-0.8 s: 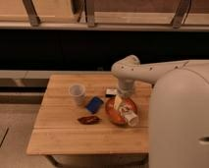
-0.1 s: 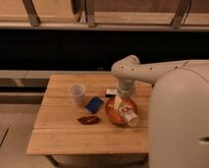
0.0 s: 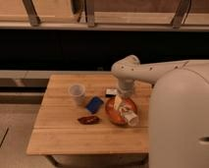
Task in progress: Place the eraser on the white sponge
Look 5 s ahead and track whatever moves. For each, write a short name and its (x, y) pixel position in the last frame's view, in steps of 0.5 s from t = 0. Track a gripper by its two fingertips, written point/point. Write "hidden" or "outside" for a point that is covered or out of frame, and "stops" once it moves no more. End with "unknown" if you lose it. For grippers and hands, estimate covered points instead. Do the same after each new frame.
robot's right gripper: (116, 110)/(132, 98) (116, 110)/(132, 98) (116, 110)/(132, 98) (116, 107)/(130, 93) (121, 92)/(126, 74) (126, 85)/(126, 67) (116, 89)/(117, 73) (107, 93)/(109, 78) (106, 96)/(108, 83) (106, 98)/(107, 87) (109, 96)/(110, 89)

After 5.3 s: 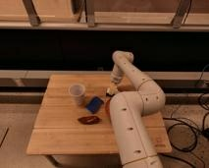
black and white eraser: (117, 93) (121, 89) (128, 76) (123, 76) (114, 79) (107, 85) hidden hidden hidden hidden hidden
translucent plastic cup: (77, 94) (77, 94) (77, 94) (77, 94) (77, 94) (77, 94) (77, 94) (77, 94) (74, 96) (65, 97) (65, 97)
robot's right gripper: (110, 94)/(110, 91) (114, 88)/(114, 87) (121, 74)/(122, 73) (116, 76)/(116, 75) (110, 77)/(111, 76) (98, 86)/(98, 85) (99, 91)/(99, 90) (99, 92)/(99, 91) (89, 102)/(89, 101) (85, 107)/(83, 106) (86, 108)/(82, 106)

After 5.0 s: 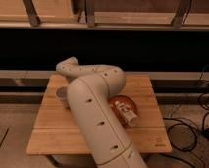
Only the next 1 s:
robot's right gripper: (86, 108)/(82, 106) (89, 109)/(79, 103) (89, 109)/(79, 103)

